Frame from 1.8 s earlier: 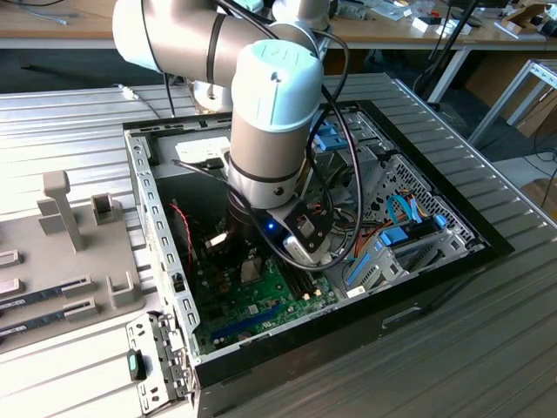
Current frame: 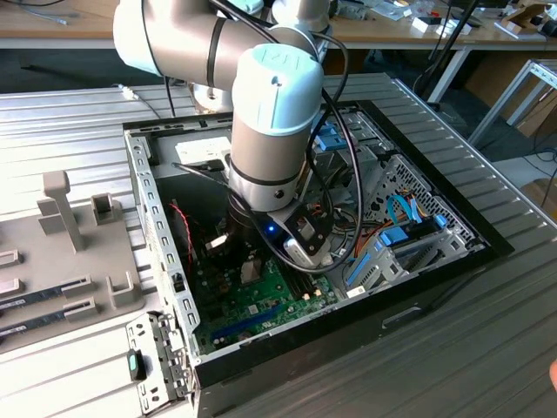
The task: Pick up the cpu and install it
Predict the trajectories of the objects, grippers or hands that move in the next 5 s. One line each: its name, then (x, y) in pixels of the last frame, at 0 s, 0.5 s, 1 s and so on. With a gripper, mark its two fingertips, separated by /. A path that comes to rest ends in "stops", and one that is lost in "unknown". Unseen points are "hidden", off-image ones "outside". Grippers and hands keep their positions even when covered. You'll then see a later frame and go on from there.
gripper: (258, 271)/(239, 278) (258, 272)/(239, 278) (258, 271)/(239, 278) (258, 271)/(239, 278) (260, 270)/(236, 279) (261, 269)/(237, 278) (261, 268)/(237, 277) (261, 268)/(237, 276) (261, 267)/(237, 275) (257, 268)/(242, 273) (252, 268)/(252, 268)

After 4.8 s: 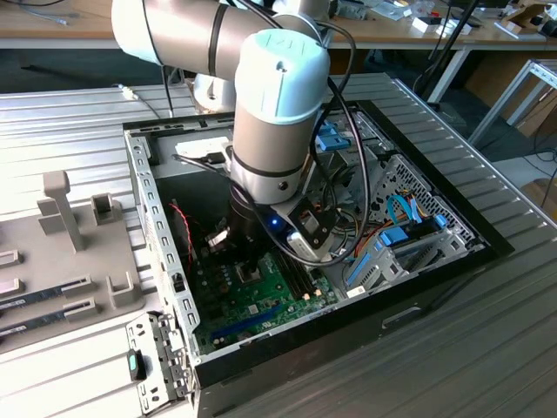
gripper: (253, 268)/(247, 270) (258, 265)/(257, 265) (269, 260)/(269, 260) (273, 259)/(272, 259) (273, 258)/(273, 258) (273, 258)/(273, 258) (273, 252)/(273, 252) (268, 239)/(267, 239) (266, 236)/(266, 236) stops

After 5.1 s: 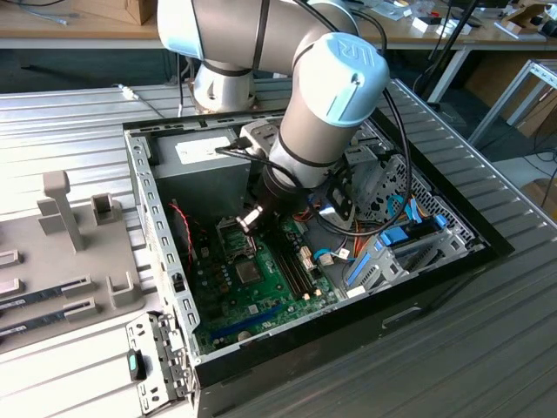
gripper: (262, 237)/(262, 237) (261, 238)/(261, 238) (260, 238)/(260, 239) (259, 239)/(259, 239) (258, 234)/(258, 234) (258, 226)/(258, 226) (257, 221)/(257, 221) (254, 215)/(254, 216) (253, 216)/(253, 216) (250, 217)/(250, 218) (247, 218)/(247, 218)

